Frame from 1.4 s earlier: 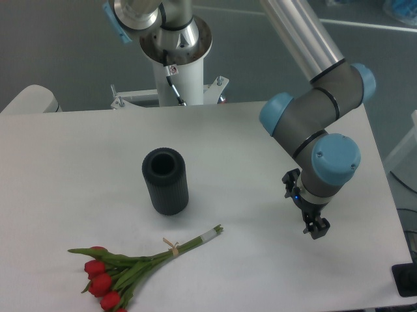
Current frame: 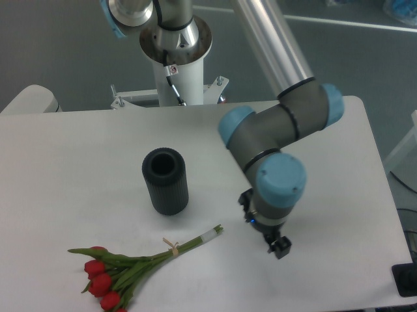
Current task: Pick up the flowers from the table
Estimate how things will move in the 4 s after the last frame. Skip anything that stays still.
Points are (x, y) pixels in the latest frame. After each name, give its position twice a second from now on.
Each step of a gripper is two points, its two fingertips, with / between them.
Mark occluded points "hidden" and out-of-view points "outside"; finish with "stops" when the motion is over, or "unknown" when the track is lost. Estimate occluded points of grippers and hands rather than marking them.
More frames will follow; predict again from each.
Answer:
bouquet of red tulips: (132, 268) (132, 268) (132, 268) (132, 268) (132, 268) (132, 271) (130, 270) (157, 265) (199, 256)
gripper: (273, 248)/(251, 217) (228, 265)/(203, 235) (185, 272)/(161, 244) (171, 273)/(148, 246) (156, 278)/(134, 251) (145, 272)/(142, 268) (142, 268)/(142, 267) (172, 259)/(172, 259) (209, 255)/(209, 255)

